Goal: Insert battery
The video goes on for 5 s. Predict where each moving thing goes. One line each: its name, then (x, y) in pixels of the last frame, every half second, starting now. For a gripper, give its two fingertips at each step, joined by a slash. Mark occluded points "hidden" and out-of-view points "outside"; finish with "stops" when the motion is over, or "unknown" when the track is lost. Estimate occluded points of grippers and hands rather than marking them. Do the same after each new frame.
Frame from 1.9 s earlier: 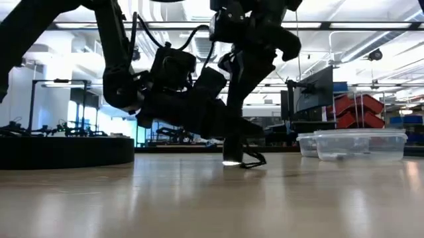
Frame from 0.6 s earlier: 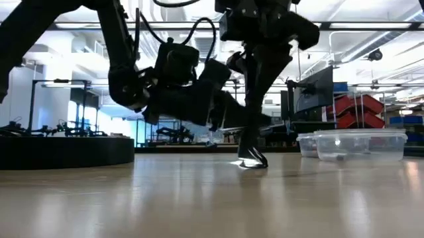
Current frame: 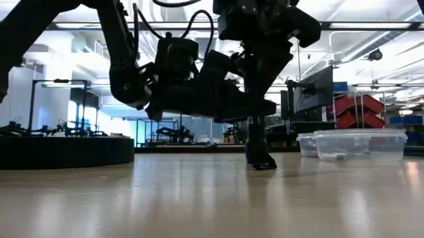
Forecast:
black flashlight body: (256, 137) (255, 137) (255, 137) (255, 137) (260, 137) (266, 137) stops
black tail cap with wrist strap: (256, 106) (255, 106) (255, 106) (255, 106) (259, 107) (265, 107) stops
left gripper: (276, 106)/(268, 110) (275, 113)/(267, 116) (273, 119)/(265, 122) (271, 126)/(263, 128) (271, 132)/(262, 133) (272, 134)/(264, 134) (272, 134)/(264, 134) (272, 135)/(264, 135) (271, 139)/(263, 139) (271, 136)/(262, 137) (273, 127)/(264, 128)
right gripper: (258, 112)/(252, 109) (257, 112)/(252, 109) (257, 112)/(252, 109) (257, 112)/(252, 109) (262, 111)/(256, 109) (267, 109)/(261, 107) (265, 103)/(259, 101) (266, 104)/(260, 102) (267, 110)/(261, 107) stops

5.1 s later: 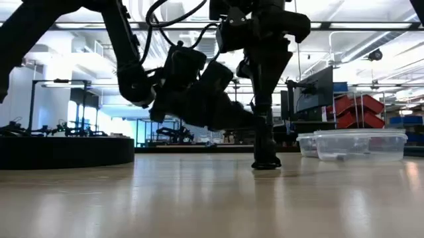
black flashlight body: (264, 137) (265, 137) (266, 135) (265, 136) (264, 136) (260, 136) (252, 135) (243, 134) (238, 134) (240, 133) (244, 134)
black tail cap with wrist strap: (263, 106) (264, 105) (265, 104) (264, 105) (263, 105) (260, 105) (253, 105) (246, 106) stops
left gripper: (274, 123)/(265, 125) (278, 120)/(268, 122) (280, 119)/(271, 122) (277, 129)/(268, 130) (272, 132)/(263, 134) (268, 128)/(259, 130) (268, 125)/(257, 128) (266, 126)/(254, 128) stops
right gripper: (264, 112)/(260, 109) (264, 111)/(262, 109) (264, 110)/(266, 108) (262, 111)/(267, 109) (262, 110)/(265, 108) (260, 110)/(259, 108) (254, 111)/(250, 109) (247, 113)/(243, 110) stops

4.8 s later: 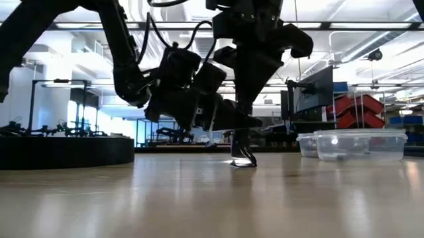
black flashlight body: (242, 133) (245, 134) (249, 136) (254, 136) (254, 136) (256, 136) (258, 136) (262, 137) (263, 137) stops
black tail cap with wrist strap: (244, 106) (247, 107) (249, 108) (254, 108) (255, 108) (256, 108) (257, 108) (261, 107) (262, 105) (263, 103) (264, 101)
left gripper: (263, 122)/(252, 124) (262, 128)/(252, 129) (261, 133)/(252, 134) (264, 133)/(255, 134) (264, 133)/(254, 134) (261, 118)/(264, 120) (263, 116)/(265, 118) (268, 115)/(266, 118) (270, 115)/(266, 117) stops
right gripper: (246, 111)/(241, 108) (248, 112)/(244, 110) (251, 113)/(246, 111) (256, 114)/(251, 112) (256, 114)/(252, 112) (258, 114)/(253, 111) (259, 114)/(254, 111) (263, 113)/(258, 110) (263, 111)/(261, 109) (262, 109)/(265, 107) (259, 108)/(269, 107)

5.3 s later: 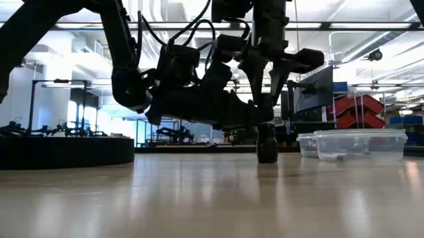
left gripper: (274, 114)/(267, 116) (274, 114)/(267, 116) (274, 115)/(267, 117) (274, 115)/(267, 117) (274, 116)/(267, 118) (272, 118)/(266, 120) (272, 121)/(266, 122) (272, 124)/(266, 125) stops
right gripper: (257, 106)/(273, 106) (256, 105)/(274, 106) (258, 91)/(284, 99) (275, 86)/(260, 95) (273, 97)/(256, 100) (269, 104)/(258, 104) (266, 106)/(260, 105) (266, 105)/(267, 104) (273, 111)/(278, 111) (280, 105)/(276, 106) (282, 96)/(270, 99)

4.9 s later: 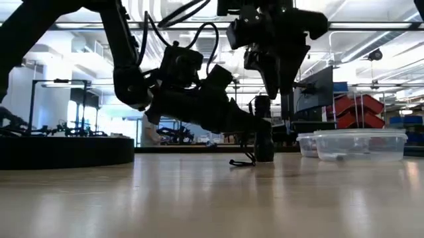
black flashlight body: (264, 135) (264, 135) (264, 135) (265, 136) (266, 137) (265, 137) (260, 136) (254, 135) (247, 134) (239, 135) (240, 135)
black tail cap with wrist strap: (262, 102) (263, 102) (263, 102) (264, 103) (266, 103) (266, 103) (261, 101) (256, 99) (250, 98) (244, 98) (240, 97)
left gripper: (271, 126)/(264, 127) (272, 126)/(265, 127) (272, 126)/(265, 127) (270, 131)/(264, 130) (268, 136)/(263, 133) (267, 138)/(262, 134) (270, 131)/(263, 129) (274, 123)/(263, 124) (273, 119)/(260, 121) (266, 118)/(253, 121) (265, 118)/(252, 120)
right gripper: (286, 97)/(272, 99) (261, 100)/(256, 100) (264, 103)/(260, 102) (266, 104)/(259, 102) (269, 104)/(259, 102) (270, 104)/(258, 102) (265, 104)/(253, 102) (261, 103)/(249, 101) (255, 101)/(243, 100) (249, 100)/(238, 99) (248, 101)/(238, 100)

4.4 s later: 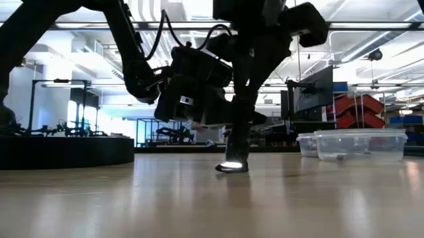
black flashlight body: (239, 135) (240, 135) (240, 135) (241, 135) (244, 135) (247, 136) (250, 136) (249, 136) (247, 136) (238, 138) (229, 137)
black tail cap with wrist strap: (244, 98) (241, 97) (238, 96) (235, 95) (239, 97) (244, 98) (248, 100) (245, 100) (242, 100) (237, 97) (230, 90)
left gripper: (266, 118)/(253, 121) (265, 118)/(252, 121) (264, 117)/(251, 120) (263, 117)/(250, 120) (265, 119)/(254, 121) (268, 121)/(257, 123) (270, 122)/(260, 124) (270, 126)/(259, 127) (269, 129)/(259, 130) (262, 132)/(252, 133) (252, 132)/(242, 133)
right gripper: (250, 99)/(238, 99) (248, 101)/(238, 100) (247, 103)/(238, 101) (245, 104)/(237, 102) (245, 103)/(239, 100) (245, 102)/(242, 99) (244, 100)/(244, 97) (240, 101)/(240, 97) (235, 102)/(236, 97) (229, 100)/(232, 95) (222, 93)/(225, 89)

